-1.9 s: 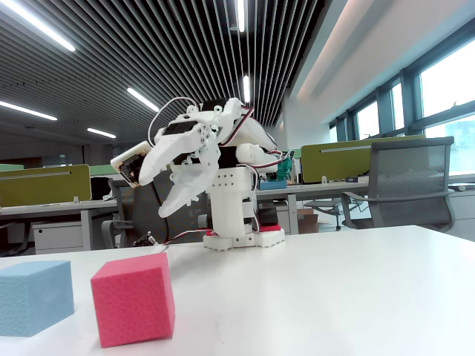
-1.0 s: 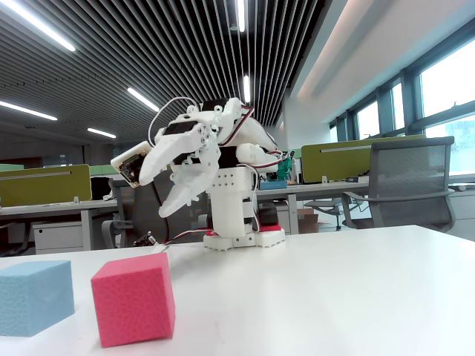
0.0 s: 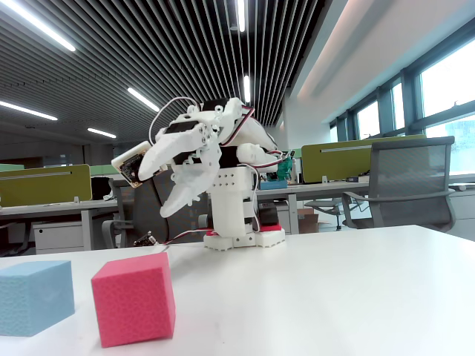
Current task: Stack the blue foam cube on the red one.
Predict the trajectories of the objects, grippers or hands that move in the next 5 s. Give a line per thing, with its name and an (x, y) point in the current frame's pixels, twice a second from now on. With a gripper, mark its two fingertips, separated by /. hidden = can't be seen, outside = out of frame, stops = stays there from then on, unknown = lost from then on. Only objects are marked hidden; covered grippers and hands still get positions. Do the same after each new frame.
blue foam cube: (30, 297) (30, 297) (30, 297) (30, 297) (30, 297) (30, 297) (28, 297) (26, 273) (30, 181) (70, 186) (110, 192)
white robot gripper: (141, 179)/(163, 215) (116, 173)/(142, 208) (45, 159)/(87, 194) (14, 177)/(57, 214) (0, 226)/(52, 245) (0, 280)/(61, 275) (0, 297)/(54, 289) (0, 269)/(50, 266) (8, 163)/(55, 180) (49, 172)/(91, 185) (89, 181)/(128, 189)

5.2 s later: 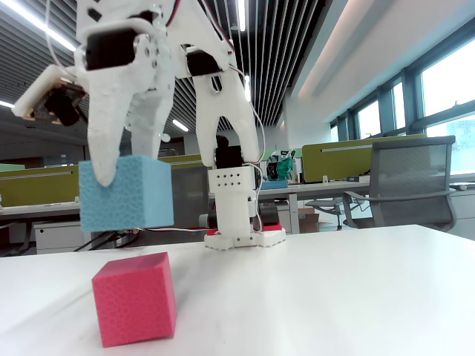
blue foam cube: (126, 194) (133, 234) (128, 234) stops
white robot gripper: (105, 184)/(142, 191) (112, 229)/(146, 228) (102, 234)/(144, 228) (103, 134)/(144, 156) (129, 111)/(153, 143) (157, 181)/(171, 204) (174, 191)/(185, 215) (170, 189)/(181, 214) (170, 187)/(182, 214) (169, 179)/(184, 215) (169, 179)/(184, 215)

